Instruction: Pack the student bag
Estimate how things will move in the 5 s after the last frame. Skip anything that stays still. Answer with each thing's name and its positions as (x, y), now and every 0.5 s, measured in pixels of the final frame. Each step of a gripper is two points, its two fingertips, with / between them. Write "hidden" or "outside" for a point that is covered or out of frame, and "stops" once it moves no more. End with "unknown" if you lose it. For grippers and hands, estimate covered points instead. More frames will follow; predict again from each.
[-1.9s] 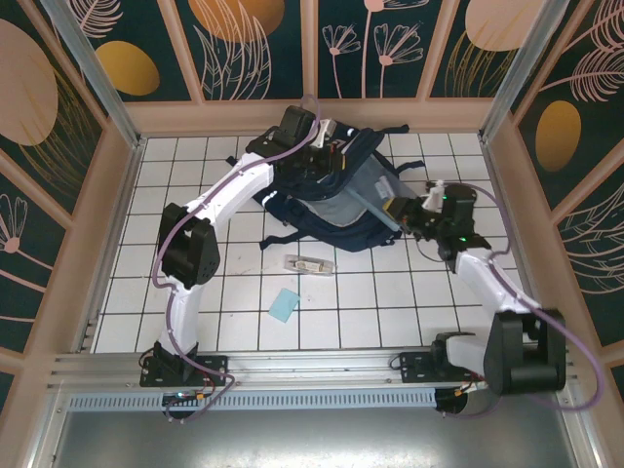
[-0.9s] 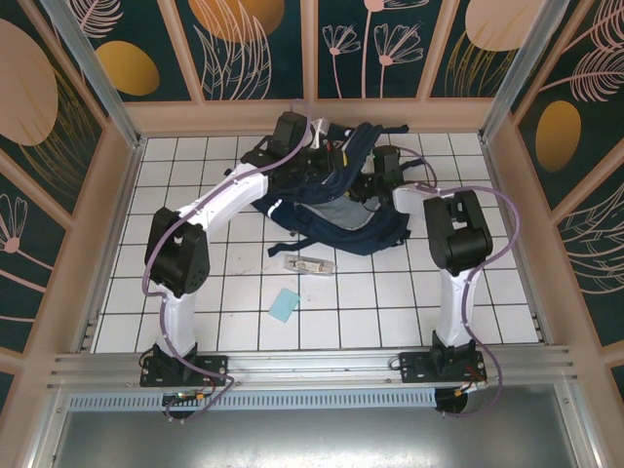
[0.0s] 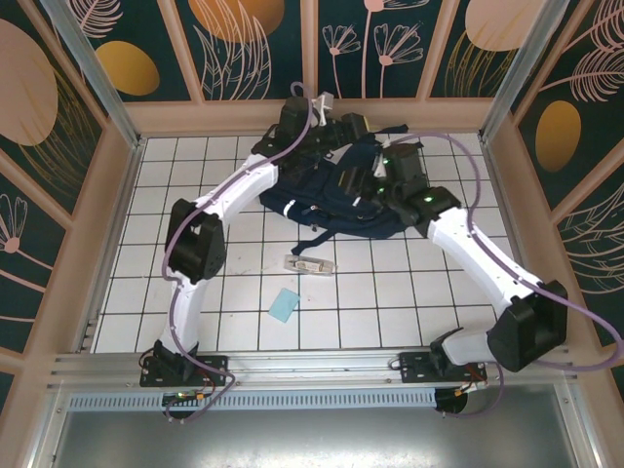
navy backpack: (339, 182) (340, 179) (341, 179) (342, 178) (343, 177) (344, 176) (339, 177) (324, 180) (313, 179) stops
robot's left gripper: (344, 139)/(366, 127) (268, 163)/(297, 153) (267, 182)/(289, 174) (274, 191)/(289, 184) (275, 190)/(290, 182) (273, 183)/(287, 173) (266, 176)/(281, 163) (256, 186)/(271, 165) (273, 203)/(282, 183) (291, 187)/(291, 186) (291, 190)/(291, 189)
robot's right gripper: (364, 177)/(381, 184) (320, 204)/(334, 211) (319, 200)/(329, 207) (325, 202)/(335, 209) (338, 209)/(338, 209) (353, 212)/(353, 212) (379, 214)/(379, 215) (322, 206)/(323, 207) (307, 197)/(307, 197) (304, 205)/(304, 205) (339, 215)/(339, 215)

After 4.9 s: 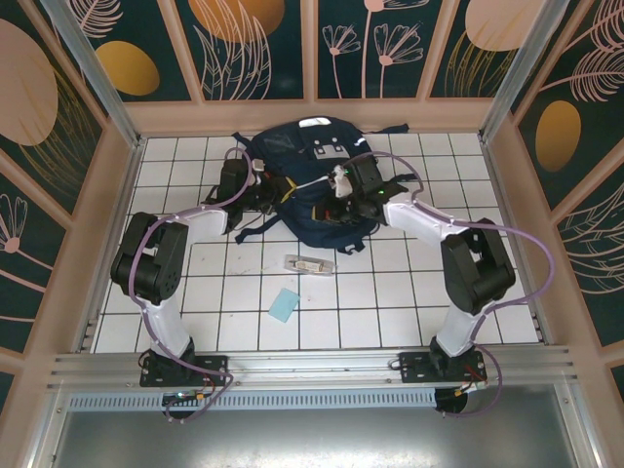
navy backpack: (315, 181) (315, 183) (315, 184) (325, 187) (328, 186) (326, 182) (327, 181) (329, 183) stops
clear plastic pencil case: (309, 265) (309, 265) (309, 265) (300, 269) stops
robot's left gripper: (291, 190)/(292, 189) (288, 191)/(288, 190) (287, 192)/(287, 191) (295, 177)/(302, 164) (262, 174)/(276, 153) (276, 208)/(289, 185) (292, 201)/(295, 194) (298, 201)/(299, 199) (298, 202)/(299, 201) (297, 203)/(299, 201) (273, 198)/(292, 179)
robot's right gripper: (328, 214)/(328, 214) (381, 207)/(381, 207) (390, 203)/(390, 203) (374, 229)/(374, 229) (321, 211)/(321, 211) (306, 202)/(306, 203) (303, 210)/(303, 210) (334, 220)/(334, 220) (381, 210)/(382, 211) (383, 207)/(386, 207) (374, 193)/(391, 194)

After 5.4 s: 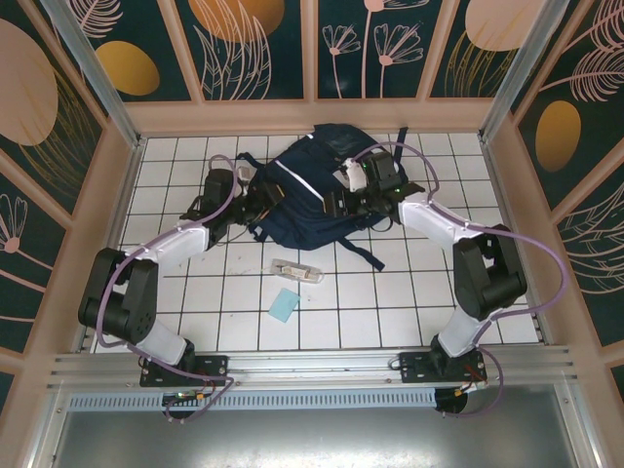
robot's left gripper: (270, 207)/(281, 196) (275, 219)/(285, 210) (277, 219)/(286, 211) (278, 218)/(286, 209) (278, 218)/(287, 208) (278, 218)/(287, 208) (280, 217)/(287, 206) (282, 219)/(294, 207) (272, 218)/(288, 214) (290, 211)/(303, 210) (301, 227)/(314, 227)
robot's right gripper: (339, 204)/(353, 202) (339, 210)/(364, 208) (327, 218)/(349, 216) (295, 226)/(314, 224) (321, 216)/(346, 211) (321, 223)/(347, 218) (295, 230)/(319, 227) (291, 222)/(314, 219) (351, 207)/(375, 216) (367, 217)/(389, 230) (366, 220)/(388, 234)

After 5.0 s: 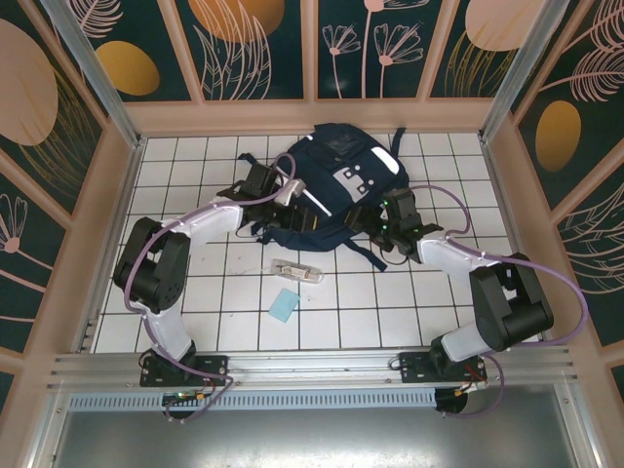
robot's left gripper: (301, 226)/(313, 227) (296, 228)/(312, 231) (299, 231)/(315, 234) (307, 235)/(310, 236) (308, 239)/(310, 239) (307, 236)/(307, 236) (290, 223)/(291, 223) (283, 218)/(283, 218) (309, 222)/(309, 222) (340, 211)/(341, 211) (338, 218)/(339, 218)
robot's right gripper: (366, 220)/(388, 234) (363, 218)/(384, 233) (363, 222)/(384, 236) (363, 221)/(384, 236) (355, 231)/(374, 246) (363, 232)/(363, 232) (374, 230)/(374, 230) (389, 228)/(389, 228) (408, 185)/(422, 195) (389, 200)/(403, 217) (370, 201)/(380, 220)

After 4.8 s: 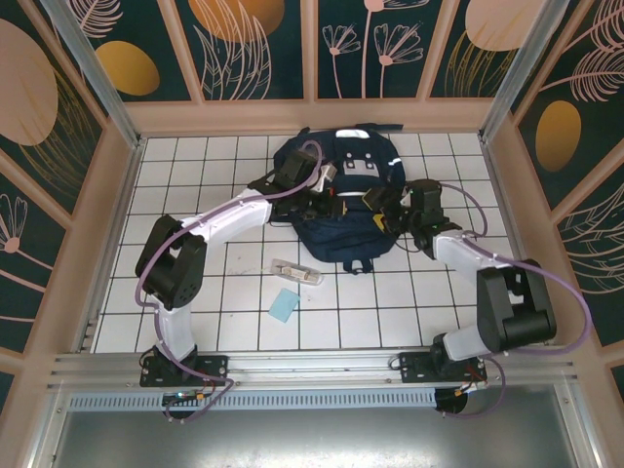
robot's left gripper: (342, 213)/(342, 213) (340, 217)/(340, 217) (354, 203)/(354, 203) (345, 213)/(346, 213) (314, 210)/(315, 210) (324, 220)/(336, 222) (327, 219)/(342, 222) (329, 225)/(343, 228) (322, 236)/(337, 238) (330, 233)/(345, 234) (335, 236)/(348, 236)
robot's right gripper: (379, 198)/(389, 217) (371, 200)/(382, 220) (377, 215)/(386, 240) (382, 212)/(383, 212) stops

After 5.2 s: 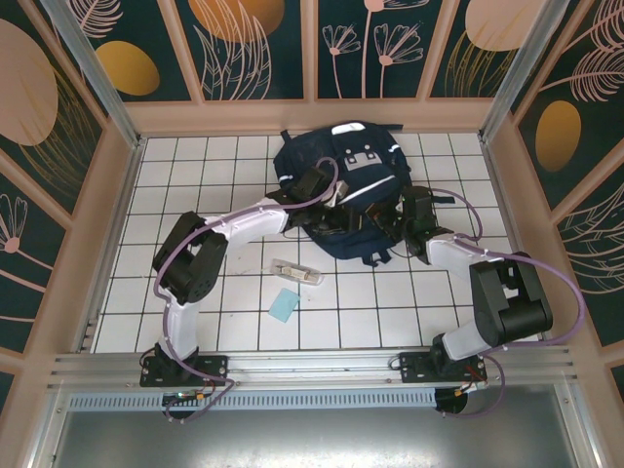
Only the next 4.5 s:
navy backpack: (344, 187) (343, 187) (343, 187) (338, 184) (334, 182) (334, 182) (334, 182) (326, 182) stops
robot's left gripper: (343, 231)/(356, 229) (344, 223)/(358, 223) (321, 218)/(339, 219) (332, 229)/(349, 225) (325, 214)/(344, 209) (319, 217)/(339, 214) (318, 222)/(336, 219) (310, 230)/(329, 230) (304, 218)/(324, 217) (295, 219)/(314, 218)
robot's right gripper: (384, 212)/(384, 213) (381, 213)/(382, 214) (387, 216)/(396, 226) (380, 210)/(380, 210) (382, 206)/(392, 212) (391, 216)/(398, 221) (388, 217)/(395, 222) (376, 219)/(382, 224) (365, 219)/(371, 224) (363, 220)/(369, 225)

